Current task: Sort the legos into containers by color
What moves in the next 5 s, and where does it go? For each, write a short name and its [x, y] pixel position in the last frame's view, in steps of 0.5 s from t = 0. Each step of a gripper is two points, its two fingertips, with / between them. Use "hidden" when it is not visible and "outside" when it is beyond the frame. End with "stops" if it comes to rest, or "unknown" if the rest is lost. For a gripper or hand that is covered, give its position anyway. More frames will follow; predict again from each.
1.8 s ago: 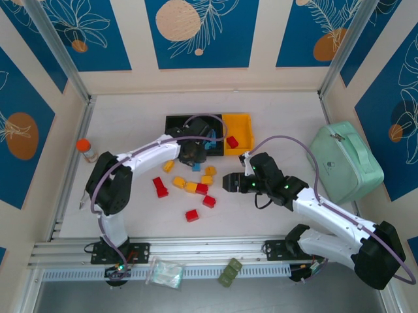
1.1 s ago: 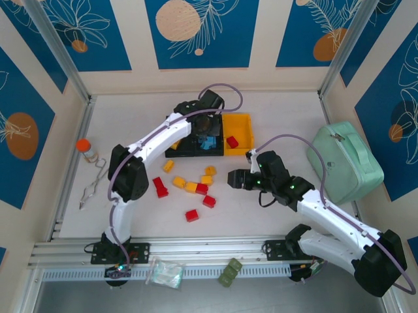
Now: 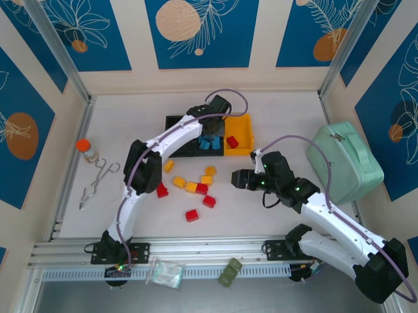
red lego brick: [209, 202] [209, 202] hidden hidden hidden hidden hidden hidden [233, 135] stops
robot's left gripper: [208, 130]/[219, 130] [203, 134]/[215, 134] [176, 173]/[191, 173] [158, 202]/[173, 199] [157, 204]/[172, 201] [168, 198]/[182, 194] [183, 191]/[196, 188] [187, 183]/[201, 180] [183, 184]/[197, 181] [178, 187]/[192, 184] [164, 196]/[179, 192]
robot's right gripper: [233, 176]/[246, 176] [233, 178]/[245, 178] [217, 195]/[229, 190] [205, 203]/[215, 194] [208, 202]/[212, 198] [219, 181]/[224, 178] [237, 145]/[242, 145] [232, 131]/[237, 131] [230, 132]/[239, 134] [233, 133]/[244, 134] [221, 163]/[233, 162]

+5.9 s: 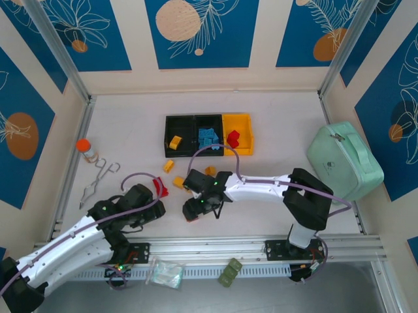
red lego brick: [191, 215] hidden hidden hidden hidden hidden [241, 143] hidden hidden hidden [241, 143]
robot's left gripper: [145, 216]/[161, 209] [145, 218]/[160, 211] [156, 213]/[171, 207] [176, 200]/[190, 196] [187, 195]/[201, 192] [188, 194]/[202, 192] [187, 195]/[202, 192] [167, 191]/[183, 187] [149, 188]/[164, 182] [153, 185]/[165, 181] [156, 183]/[163, 181]
robot's right gripper: [191, 214]/[204, 207] [189, 217]/[197, 213] [199, 191]/[207, 189] [233, 157]/[242, 158] [238, 140]/[246, 141] [237, 141]/[246, 141] [235, 138]/[248, 139] [233, 149]/[246, 149] [217, 183]/[229, 179] [210, 193]/[221, 189] [209, 193]/[220, 189]

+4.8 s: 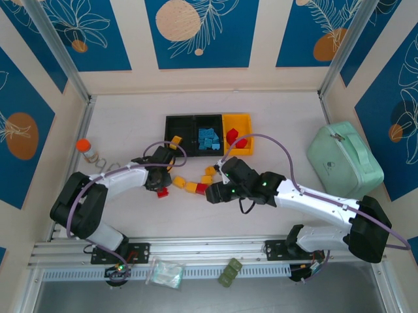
robot's left gripper: [157, 183]/[163, 181] [161, 172]/[167, 171] [202, 151]/[208, 151] [232, 139]/[238, 139] [236, 138]/[245, 139] [233, 138]/[245, 140] [205, 152]/[219, 154] [163, 171]/[178, 170] [160, 168]/[176, 168] [166, 169]/[170, 169] [164, 164]/[168, 164]
robot's right gripper: [209, 194]/[220, 190] [216, 185]/[228, 182] [245, 179]/[257, 181] [255, 181]/[267, 185] [257, 183]/[269, 187] [256, 184]/[267, 188] [239, 187]/[252, 189] [219, 187]/[231, 186] stops

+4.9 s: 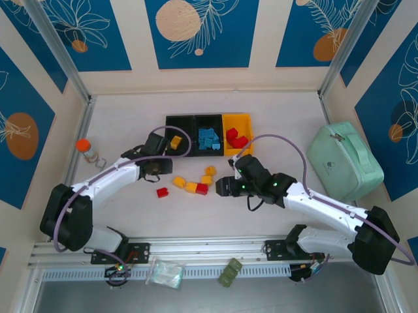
robot's left gripper: [163, 166]/[167, 166] [177, 144]/[181, 143] [181, 146]/[186, 146] [175, 144]/[186, 143] [167, 155]/[181, 154] [165, 182]/[182, 178] [172, 190]/[188, 183] [172, 185]/[188, 178] [178, 183]/[184, 180] [178, 168]/[184, 165] [174, 139]/[180, 137]

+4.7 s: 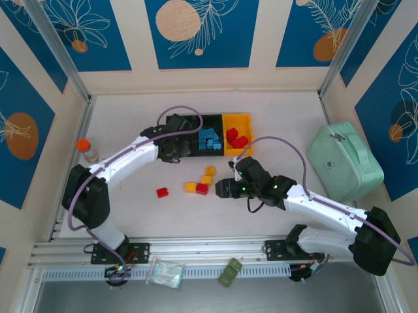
robot's left gripper: [176, 154]/[182, 151] [175, 134]/[181, 132] [175, 135]/[186, 132] [173, 134]/[185, 130] [173, 140]/[186, 137] [157, 170]/[173, 167] [153, 195]/[171, 191] [158, 195]/[166, 193] [163, 186]/[171, 185] [183, 169]/[191, 168] [216, 147]/[223, 147]
robot's right gripper: [218, 188]/[230, 186] [218, 189]/[231, 187] [217, 185]/[230, 183] [217, 185]/[229, 183] [218, 184]/[231, 183] [215, 186]/[228, 184] [213, 187]/[226, 185] [213, 186]/[226, 184] [216, 183]/[228, 182] [233, 177]/[246, 177] [255, 177]/[267, 181]

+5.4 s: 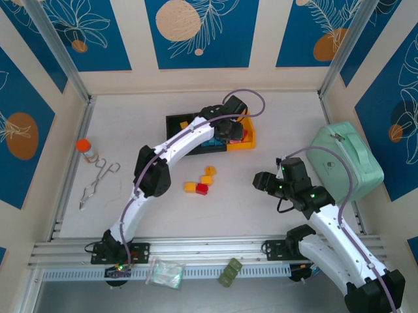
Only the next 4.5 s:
robot's left gripper: [230, 135]/[238, 135] [235, 135]/[247, 136] [233, 136]/[247, 137] [208, 148]/[224, 151] [177, 177]/[194, 178] [180, 184]/[197, 184] [182, 182]/[196, 182] [174, 186]/[188, 185] [174, 188]/[189, 188] [178, 180]/[186, 180]
robot's right gripper: [257, 180]/[269, 184] [257, 181]/[270, 186] [256, 182]/[268, 186] [246, 184]/[258, 187] [230, 182]/[243, 183] stops

